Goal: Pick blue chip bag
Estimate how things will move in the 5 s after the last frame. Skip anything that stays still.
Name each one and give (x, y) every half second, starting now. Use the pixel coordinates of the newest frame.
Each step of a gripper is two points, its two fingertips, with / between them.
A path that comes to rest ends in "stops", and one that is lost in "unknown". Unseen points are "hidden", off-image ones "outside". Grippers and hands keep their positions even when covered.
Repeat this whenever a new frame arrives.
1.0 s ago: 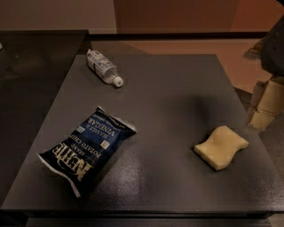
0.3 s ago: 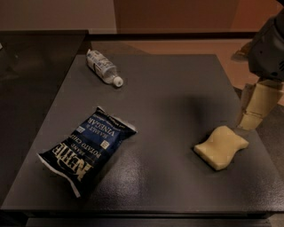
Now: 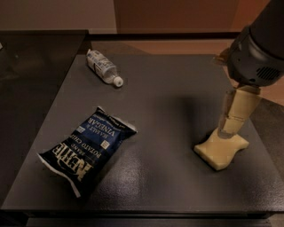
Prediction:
blue chip bag: (88, 148) (88, 148) (88, 148) (88, 148) (88, 148) (88, 148) (86, 147) (83, 145) (79, 137) (78, 120) (80, 96)
robot gripper: (225, 136)/(214, 61) (195, 141)/(179, 69) (165, 145)/(141, 75) (142, 149)/(107, 84) (124, 156)/(83, 94) (116, 164)/(71, 110) (107, 164)/(69, 122) (97, 160)/(72, 132) (85, 151)/(74, 134) (83, 134)/(73, 118) (86, 110)/(75, 94)

